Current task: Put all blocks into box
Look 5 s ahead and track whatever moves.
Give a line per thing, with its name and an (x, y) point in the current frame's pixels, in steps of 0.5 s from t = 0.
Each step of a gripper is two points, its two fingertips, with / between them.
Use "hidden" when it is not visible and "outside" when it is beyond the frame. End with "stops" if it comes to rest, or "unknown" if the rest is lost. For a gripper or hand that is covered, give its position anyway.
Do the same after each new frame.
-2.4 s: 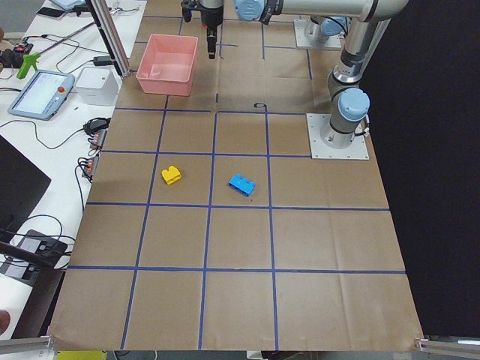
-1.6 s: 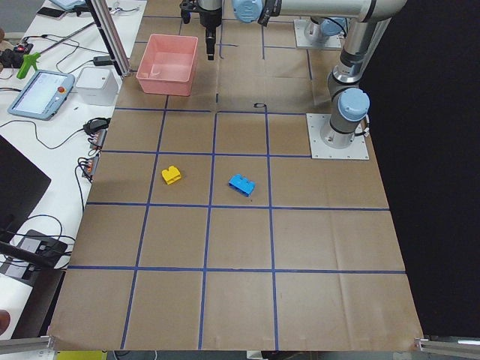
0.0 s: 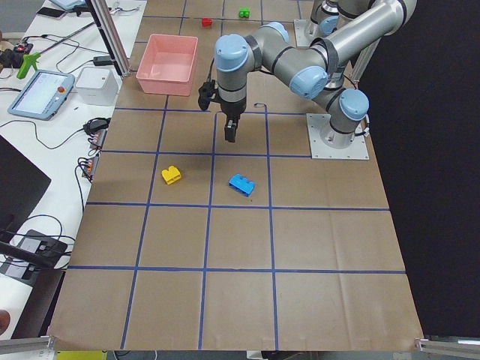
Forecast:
robot's left gripper: (232, 141)/(237, 119) (239, 155)/(251, 136) (236, 164)/(251, 148) (235, 183)/(249, 167) (236, 192)/(248, 176) (235, 193)/(246, 176) (236, 194)/(246, 177) (233, 191)/(244, 176) (233, 189)/(243, 176) stops
robot's right gripper: outside outside outside outside (244, 8)/outside (244, 13)/(244, 5) (245, 16)/(244, 8) (245, 18)/(245, 10) (245, 18)/(245, 11) (243, 14)/(243, 8) outside

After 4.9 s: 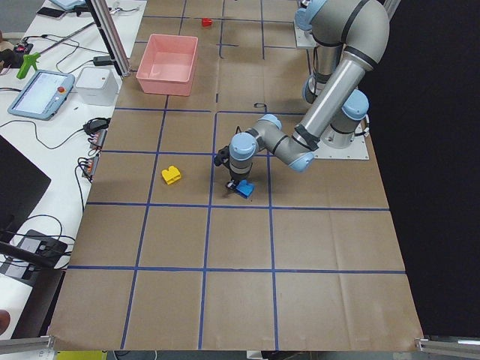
blue block: (241, 187) (234, 183) (218, 155) (202, 127) (189, 103) (177, 84) (166, 65) (164, 65) (165, 72) stops
robot's left gripper: (234, 189)/(242, 179) (226, 187)/(234, 176) (209, 158)/(215, 144) (200, 133)/(200, 119) (174, 107)/(175, 94) (158, 82)/(159, 71) (158, 68)/(159, 58) (162, 69)/(162, 59) (163, 68)/(164, 57) (160, 57)/(160, 43) (159, 75)/(157, 59)
robot's right gripper: (234, 1)/outside outside (194, 16)/(188, 12) (179, 36)/(172, 32) (176, 45)/(168, 41) (174, 42)/(162, 36) (174, 27)/(163, 20) (189, 8)/outside (202, 16)/(202, 7) (207, 27)/(208, 18) (207, 28)/(207, 19)

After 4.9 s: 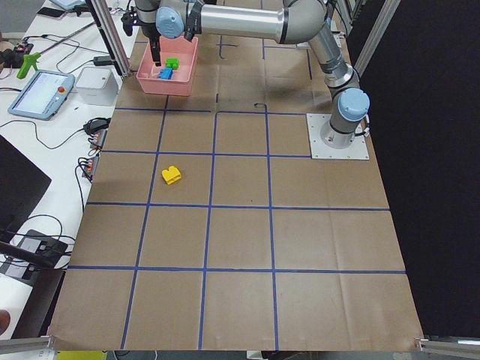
yellow block: (171, 175) (171, 175) (171, 175) (171, 175) (171, 175) (171, 175) (171, 175) (171, 175) (168, 173) (165, 172) (159, 140)
red block: hidden hidden (206, 22) (193, 22) (179, 21) (164, 20) (164, 39) (167, 62) (168, 63) (169, 64) hidden
robot's left gripper: (159, 67)/(158, 52) (159, 105)/(153, 88) (165, 149)/(153, 132) (165, 158)/(147, 146) (166, 167)/(148, 156) (173, 172)/(157, 162) (179, 176)/(164, 165) (181, 180)/(167, 169) (178, 179)/(169, 171) (173, 174)/(164, 166) (167, 143)/(160, 132)
robot's right gripper: (208, 29)/(208, 20) (205, 27)/(205, 18) (207, 28)/(208, 24) (206, 23)/(206, 19) (186, 8)/(184, 4) (164, 29)/(161, 24) (158, 52)/(156, 48) (168, 60)/(164, 55) (170, 49)/(165, 40) (192, 21)/(187, 14) outside

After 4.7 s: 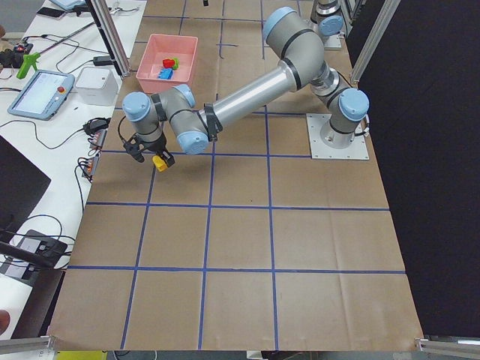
yellow block: (161, 161) (157, 128) (156, 78) (156, 73) stops
robot's left gripper: (171, 166)/(162, 157) (165, 128)/(160, 117) (163, 85)/(160, 75) (161, 62)/(157, 53) (162, 70)/(159, 61) (163, 67)/(157, 54) (167, 54)/(163, 40) (184, 63)/(184, 49) (208, 68)/(207, 54) (217, 61)/(216, 46) (217, 61)/(216, 46)
robot's right gripper: (206, 8)/(202, 2) outside outside stops

